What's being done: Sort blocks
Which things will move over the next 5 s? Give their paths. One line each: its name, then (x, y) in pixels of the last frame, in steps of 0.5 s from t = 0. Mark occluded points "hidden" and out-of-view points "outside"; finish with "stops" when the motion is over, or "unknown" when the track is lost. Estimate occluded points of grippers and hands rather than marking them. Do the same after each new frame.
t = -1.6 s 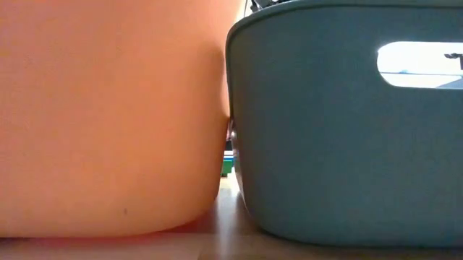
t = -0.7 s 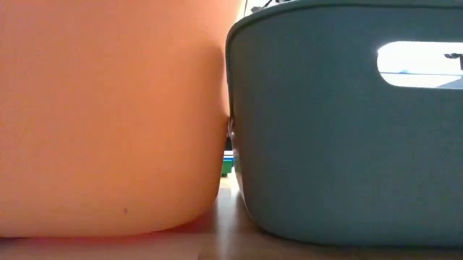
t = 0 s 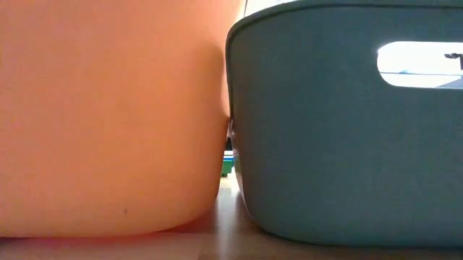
grey-green plastic bin: (349, 126) (349, 126) (349, 126) (349, 126) (349, 126) (349, 126) (355, 115) (357, 113) (353, 121) (351, 126) (351, 126)

